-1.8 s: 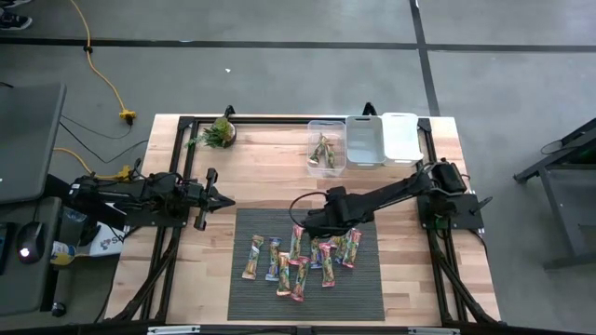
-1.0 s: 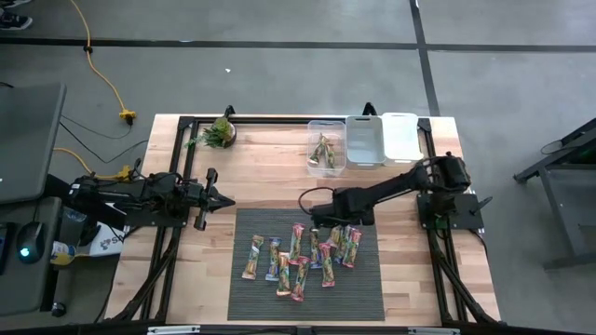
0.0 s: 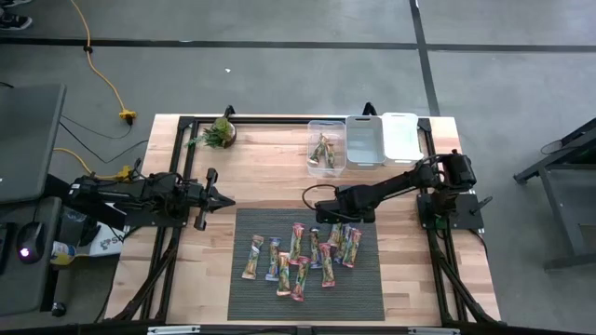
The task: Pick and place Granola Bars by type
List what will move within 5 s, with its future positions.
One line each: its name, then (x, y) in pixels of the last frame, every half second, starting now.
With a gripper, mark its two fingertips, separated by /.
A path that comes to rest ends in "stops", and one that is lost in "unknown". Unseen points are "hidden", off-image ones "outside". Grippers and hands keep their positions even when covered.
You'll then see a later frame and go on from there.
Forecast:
orange granola bar: (336, 233) (335, 233) (334, 231) (329, 224) (314, 209) (299, 194) (305, 167) (319, 131) (321, 104) (324, 109) (323, 136)
robot's right gripper: (333, 219)/(344, 219) (335, 220)/(340, 220) (334, 217)/(340, 217) (326, 212)/(330, 211) (299, 211)/(301, 209) (282, 192)/(284, 189) (310, 151)/(311, 148) (324, 119)/(327, 116) (321, 78)/(325, 76) (325, 93)/(329, 92) (320, 118)/(324, 117)

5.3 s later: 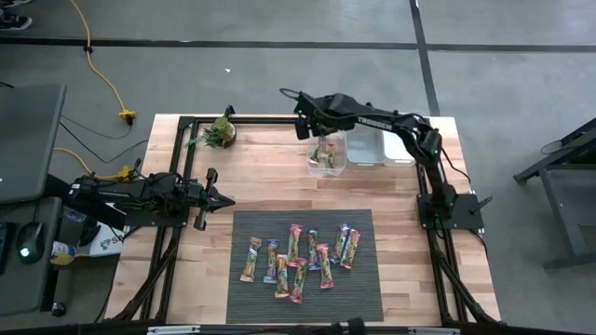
robot's right gripper: (320, 130)/(323, 129) (321, 140)/(325, 139) (320, 147)/(324, 146) (319, 148)/(327, 146) (320, 145)/(329, 140) (325, 140)/(335, 133) (337, 153)/(347, 146) (348, 185)/(360, 180) (345, 227)/(357, 223) (359, 239)/(372, 235) (362, 248)/(374, 246)

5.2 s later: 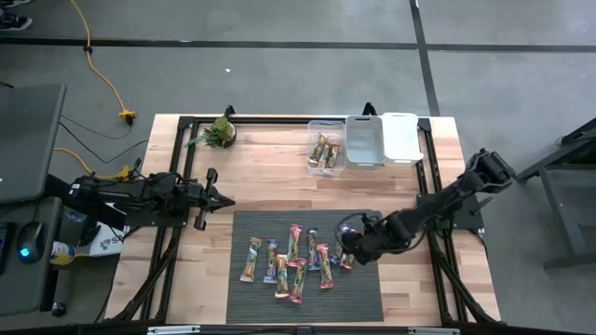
pink granola bar: (350, 249) (350, 249) (350, 251) (352, 252) (354, 253) (354, 255) (346, 250) (331, 233) (320, 197) (321, 148) (346, 96)
robot's right gripper: (356, 247)/(368, 246) (350, 240)/(361, 241) (341, 249)/(352, 250) (349, 254)/(359, 254) (351, 253)/(357, 254) (353, 255)/(356, 255) (347, 255)/(349, 254) (326, 235)/(329, 233) (315, 196)/(317, 194) (317, 150)/(319, 148) (336, 90)/(339, 90)

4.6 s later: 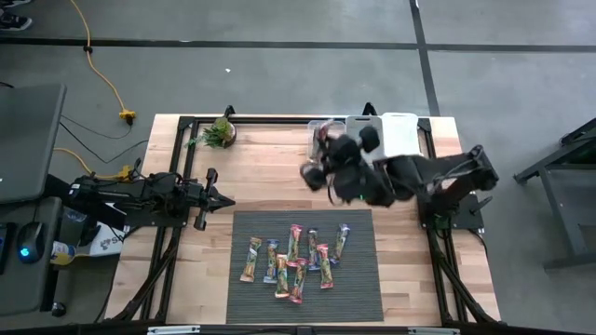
pink granola bar: (322, 137) (352, 86) (368, 107) (361, 140) (356, 146) stops
robot's right gripper: (320, 136)/(323, 134) (343, 87)/(346, 86) (368, 103)/(370, 103) (359, 143)/(361, 143) (353, 146)/(356, 146) (353, 140)/(357, 139) (340, 128)/(344, 126) (320, 175)/(322, 172) (319, 248)/(321, 244) (325, 288)/(327, 285) (350, 245)/(354, 244)

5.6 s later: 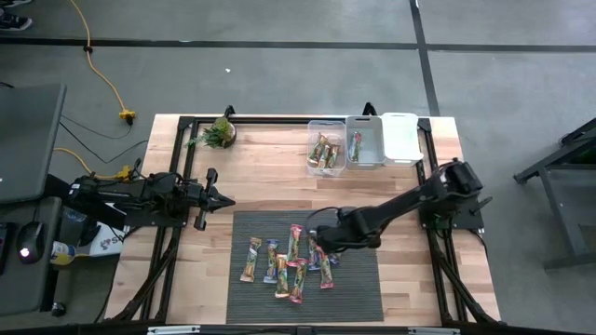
robot's right gripper: (335, 240)/(349, 240) (333, 240)/(347, 241) (332, 237)/(346, 238) (333, 240)/(347, 241) (336, 240)/(345, 241) (338, 240)/(343, 241) (335, 240)/(340, 240) (328, 238)/(333, 238) (325, 227)/(329, 226) (325, 206)/(329, 203) (344, 163)/(348, 160)

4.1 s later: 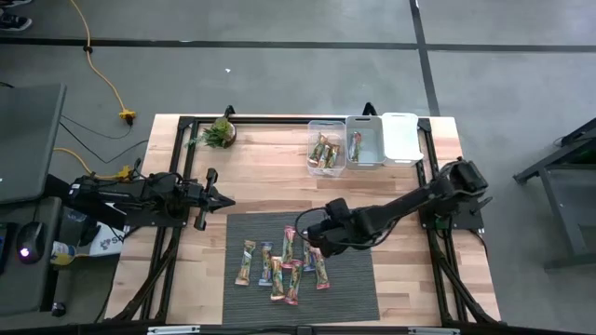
blue granola bar: hidden hidden hidden (392, 114) (405, 116) (401, 125) (395, 134) (392, 138) stops
robot's right gripper: (323, 223)/(328, 221) (327, 200)/(331, 196) (350, 152)/(355, 149) (378, 112)/(384, 111) (410, 109)/(416, 109) (412, 119)/(417, 119) (397, 133)/(402, 133) (393, 137)/(398, 136) (393, 137)/(398, 137) (392, 136)/(400, 135) (360, 136)/(368, 134)

